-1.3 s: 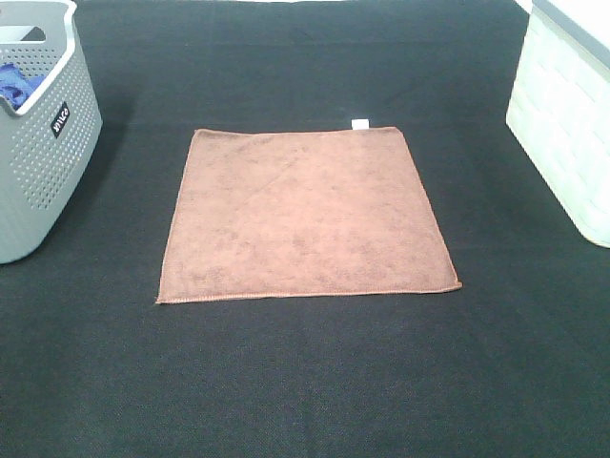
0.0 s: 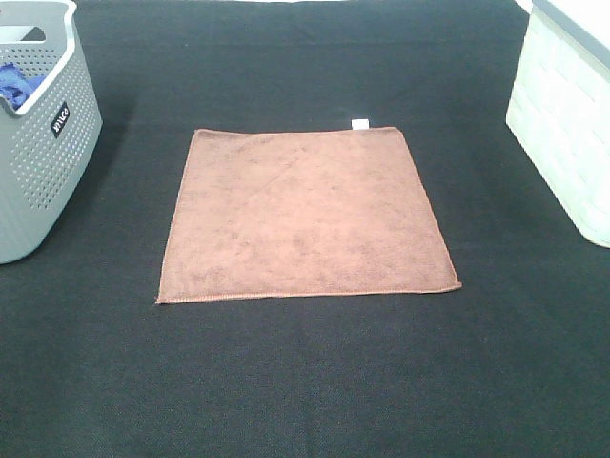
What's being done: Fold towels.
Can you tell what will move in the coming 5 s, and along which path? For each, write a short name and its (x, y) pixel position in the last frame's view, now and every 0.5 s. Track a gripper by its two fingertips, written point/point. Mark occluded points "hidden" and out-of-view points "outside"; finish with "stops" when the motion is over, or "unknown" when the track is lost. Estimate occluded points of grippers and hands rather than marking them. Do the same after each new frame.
left gripper: outside outside outside outside outside outside outside outside outside (154, 232)/(110, 262) (184, 237)/(139, 264)
right gripper: outside outside outside outside outside outside outside outside outside (452, 213)/(495, 238) (431, 225)/(473, 245)

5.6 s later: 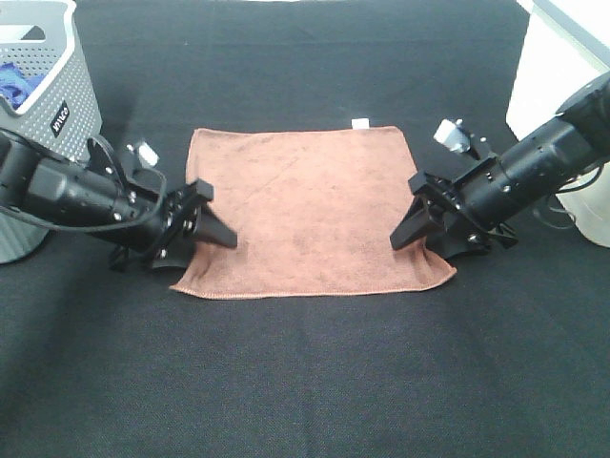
orange towel: (307, 215) (307, 232) (301, 258) (293, 247) (287, 204) (287, 199) (286, 201) (286, 202) (286, 203) (277, 192) (296, 187)
left gripper: (236, 245)/(191, 266) (206, 291)/(192, 296) (179, 328)/(169, 336) (174, 287)/(167, 293) (189, 179)/(182, 184) (203, 173)/(190, 179) (204, 172)/(166, 187) (204, 181)/(155, 199) (195, 196)/(168, 207) (178, 154)/(170, 161) (246, 130)/(237, 137)
right gripper: (393, 247)/(434, 260) (422, 278)/(434, 282) (442, 305)/(451, 311) (440, 260)/(447, 265) (409, 161)/(416, 166) (400, 165)/(413, 170) (411, 165)/(455, 173) (417, 165)/(477, 175) stops

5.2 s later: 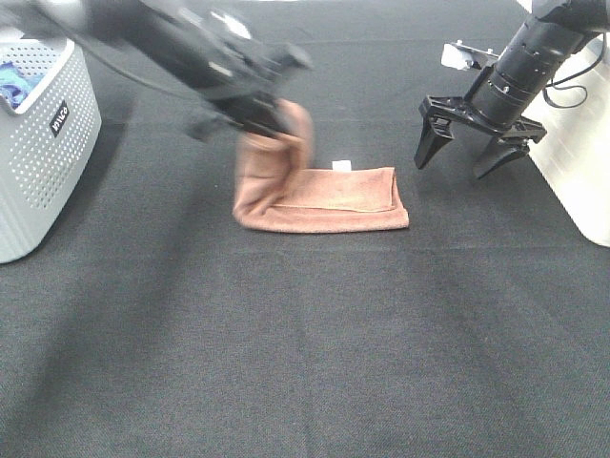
orange towel: (311, 187) (320, 191) (329, 196) (334, 197) (336, 197) stops
left gripper: (289, 131)/(280, 137) (296, 112)/(276, 125) (302, 93)/(271, 114) (293, 97)/(257, 118) (273, 116)/(236, 134) (268, 115)/(232, 132) (260, 98)/(221, 114) outside outside outside outside
right gripper: (418, 168)/(478, 177) (395, 149)/(449, 169) (372, 130)/(421, 160) (348, 133)/(393, 169) (324, 151)/(364, 191) (371, 144)/(418, 170) (402, 93)/(467, 98) (428, 56)/(510, 46) outside outside outside

